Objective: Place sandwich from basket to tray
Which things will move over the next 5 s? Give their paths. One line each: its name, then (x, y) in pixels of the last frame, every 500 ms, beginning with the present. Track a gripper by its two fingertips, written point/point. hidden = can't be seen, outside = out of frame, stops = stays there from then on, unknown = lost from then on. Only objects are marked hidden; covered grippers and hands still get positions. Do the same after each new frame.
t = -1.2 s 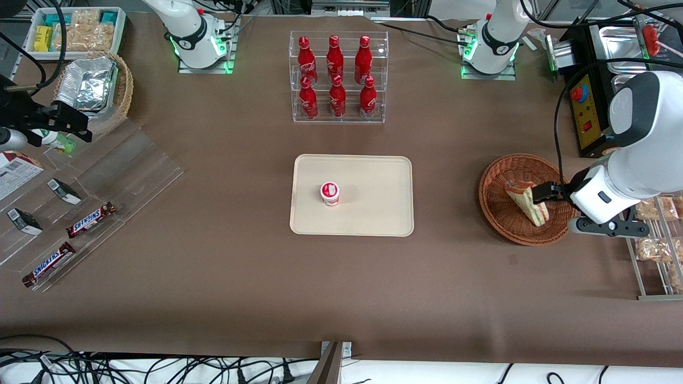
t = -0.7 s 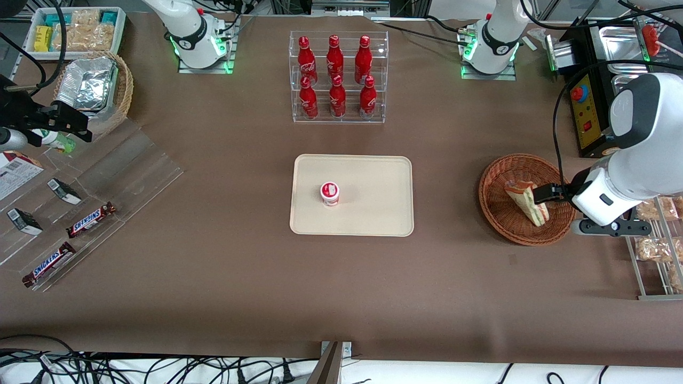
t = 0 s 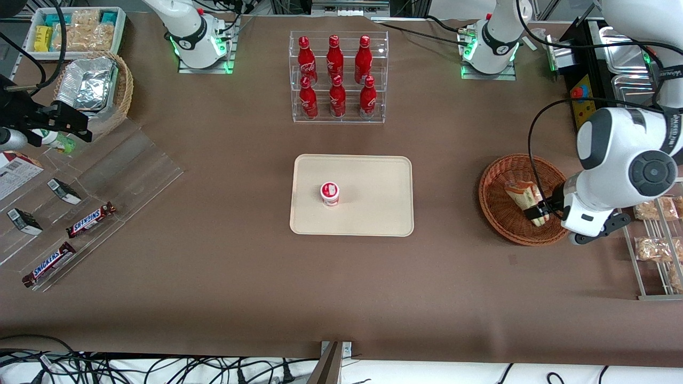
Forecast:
wrapped triangular sandwich: (528, 203) (528, 203) (529, 203) (530, 205) (531, 204) (532, 202) (476, 191) (434, 189) (409, 194) (384, 200) (378, 200)
gripper: (529, 213)/(559, 199) (531, 213)/(555, 195) (523, 208)/(546, 191) (517, 204)/(539, 187) (522, 200)/(532, 192) (524, 195)/(535, 188) (474, 180)/(488, 175) (400, 165)/(413, 162) (375, 180)/(387, 179) (370, 188)/(382, 187) (369, 189)/(381, 188)

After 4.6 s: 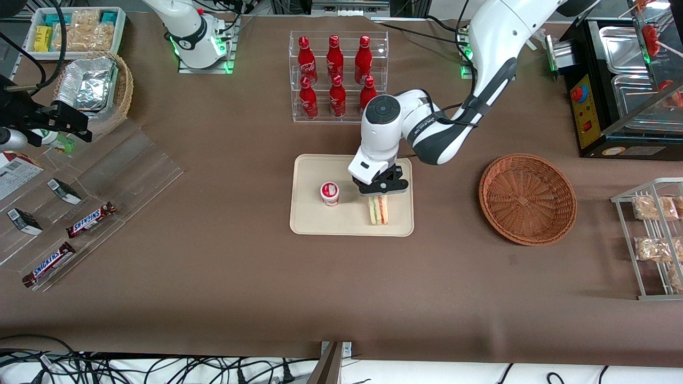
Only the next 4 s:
gripper: (370, 190)/(382, 189) (370, 189)/(381, 187) (369, 184)/(381, 183) (369, 184)/(381, 182) (362, 182)/(389, 179) (360, 188)/(390, 182) (362, 183)/(395, 175) (407, 183)/(444, 179) (476, 183)/(517, 185)

